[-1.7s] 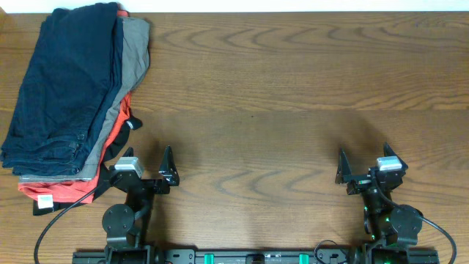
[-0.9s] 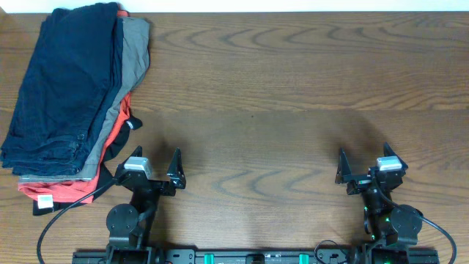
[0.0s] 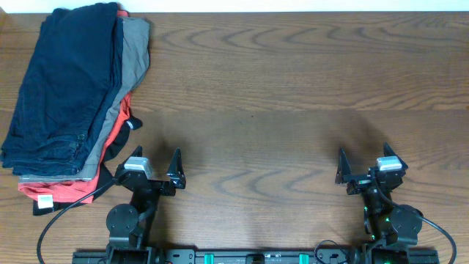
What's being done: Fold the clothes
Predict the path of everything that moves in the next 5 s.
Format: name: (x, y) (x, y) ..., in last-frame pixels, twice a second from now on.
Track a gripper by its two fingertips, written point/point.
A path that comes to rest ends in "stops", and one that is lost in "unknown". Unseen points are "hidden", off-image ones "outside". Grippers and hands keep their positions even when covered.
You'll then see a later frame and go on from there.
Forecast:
robot's left gripper: (146, 148)/(181, 150) (146, 148)/(181, 150) (146, 148)/(181, 150) (146, 148)/(181, 150) (146, 148)/(181, 150) (146, 148)/(181, 150) (145, 139)/(181, 139) (152, 135)/(186, 134) (157, 141)/(190, 141) (119, 130)/(153, 120) (59, 155)/(84, 128)
robot's right gripper: (341, 149)/(382, 143) (341, 149)/(382, 143) (341, 149)/(382, 143) (341, 149)/(382, 143) (341, 148)/(382, 143) (343, 146)/(385, 140) (342, 145)/(384, 137) (343, 109)/(385, 100) (320, 86)/(349, 76) (315, 91)/(341, 82) (315, 93)/(340, 85)

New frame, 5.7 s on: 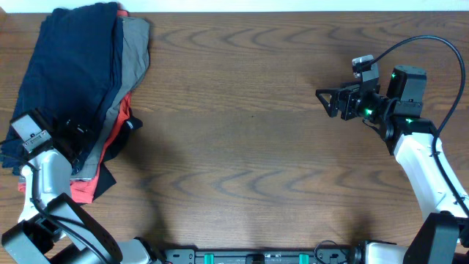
navy blue shorts: (67, 89) (67, 89) (67, 89) (67, 89) (74, 82) (127, 73) (214, 73) (249, 72) (249, 72) (253, 74) (260, 76)
robot's left gripper: (63, 160)/(85, 132) (68, 147)/(86, 120) (69, 144)/(90, 119) (72, 142)/(90, 120) (88, 114)/(89, 114) (197, 76)/(198, 76) (269, 61)/(269, 62) (270, 45)/(271, 45) (268, 45)/(269, 45) (258, 82)/(259, 83) (249, 119)/(253, 121)
robot's right gripper: (317, 92)/(339, 85) (318, 92)/(340, 86) (318, 93)/(341, 86) (318, 93)/(341, 86) (321, 91)/(339, 86) (343, 76)/(362, 72) (336, 99)/(357, 97) (279, 118)/(300, 103) (271, 111)/(289, 103) (300, 109)/(300, 109) (295, 115)/(295, 115)

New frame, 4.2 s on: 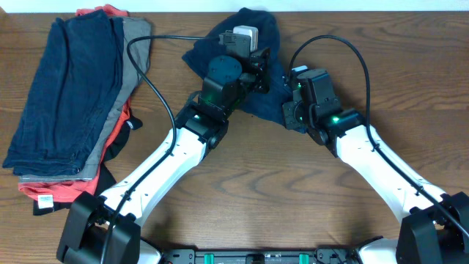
navy blue shorts: (248, 72) (255, 75) (262, 78) (267, 79) (267, 79) (267, 79) (271, 75) (280, 81) (286, 106) (287, 134) (287, 149)
robot's left gripper: (267, 50)/(268, 50) (255, 105)/(256, 106) (235, 127)/(254, 135) (228, 132)/(254, 148) (238, 124)/(265, 141) (253, 130)/(255, 131) (247, 115)/(248, 115) (220, 60)/(222, 60) (178, 84)/(179, 85) (183, 103)/(184, 104) (170, 126)/(172, 126)
robot's right gripper: (289, 104)/(289, 104) (299, 113)/(299, 113) (312, 108)/(312, 108) (315, 106)/(315, 106) (315, 106)/(315, 106) (315, 104)/(315, 104) (322, 98)/(322, 98) (335, 68)/(335, 68) (381, 94)/(381, 94) (378, 109)/(378, 109) (376, 139)/(376, 139)

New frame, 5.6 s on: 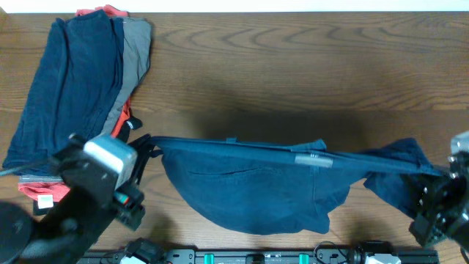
navy blue shorts: (282, 182) (283, 148) (294, 120) (291, 94) (293, 92) (296, 90) (295, 89) (294, 89) (293, 89) (284, 94) (282, 95)
robot's left gripper: (155, 136)/(156, 137) (187, 97)/(188, 98) (205, 57)/(206, 57) (212, 23)/(216, 24) (196, 29)/(228, 37) (189, 100)/(221, 109) (198, 140)/(227, 148) (218, 152)/(229, 155) (211, 158)/(211, 158) (184, 146)/(186, 146) (161, 138)/(194, 137)
robot's right gripper: (400, 158)/(400, 158) (380, 114)/(380, 114) (354, 59)/(354, 59) (335, 38)/(340, 38) (319, 42)/(350, 39) (327, 66)/(360, 66) (326, 70)/(359, 70) (325, 74)/(358, 75) (325, 79)/(356, 80) (327, 86)/(355, 87) (322, 112)/(352, 116)

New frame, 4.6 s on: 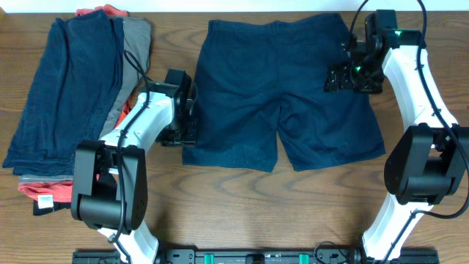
navy blue shorts: (282, 95) (282, 95) (293, 99) (304, 102) (311, 104) (311, 104) (311, 104) (309, 104) (266, 112) (244, 116) (240, 117)
robot's left gripper: (176, 146)/(193, 146) (160, 134)/(194, 133) (167, 125)/(201, 128) (178, 101)/(211, 106) (197, 64)/(226, 74) (207, 49)/(234, 61) (220, 57)/(245, 70) (234, 67)/(235, 67) (183, 95)/(184, 95) (145, 134)/(172, 129) (128, 94)/(159, 85)
robot's right gripper: (326, 89)/(355, 91) (324, 117)/(355, 123) (353, 124)/(381, 135) (389, 112)/(415, 127) (368, 62)/(398, 71) (337, 65)/(364, 69) (337, 67)/(364, 71) (336, 70)/(365, 75) (321, 73)/(350, 76) (312, 96)/(340, 100) (319, 89)/(343, 93)

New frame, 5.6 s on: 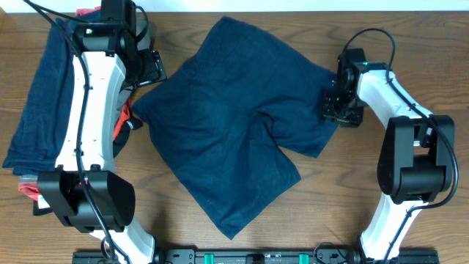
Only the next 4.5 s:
navy blue shorts: (237, 117) (248, 115) (259, 113) (270, 109) (284, 104) (293, 103) stops
robot's left gripper: (126, 87)/(158, 77) (126, 87)/(158, 77) (128, 84)/(160, 74) (145, 93)/(176, 86) (148, 102)/(179, 98) (159, 103)/(189, 106) (175, 131)/(203, 126) (191, 132)/(214, 126) (194, 131)/(211, 126) (201, 133)/(201, 133)
robot's right gripper: (322, 121)/(341, 125) (328, 125)/(328, 125) (352, 101)/(352, 101) (358, 84)/(358, 84) (373, 65)/(373, 65) (363, 57)/(393, 71) (342, 76)/(365, 85) (345, 86)/(372, 94) (359, 84)/(391, 94) (358, 86)/(388, 96)

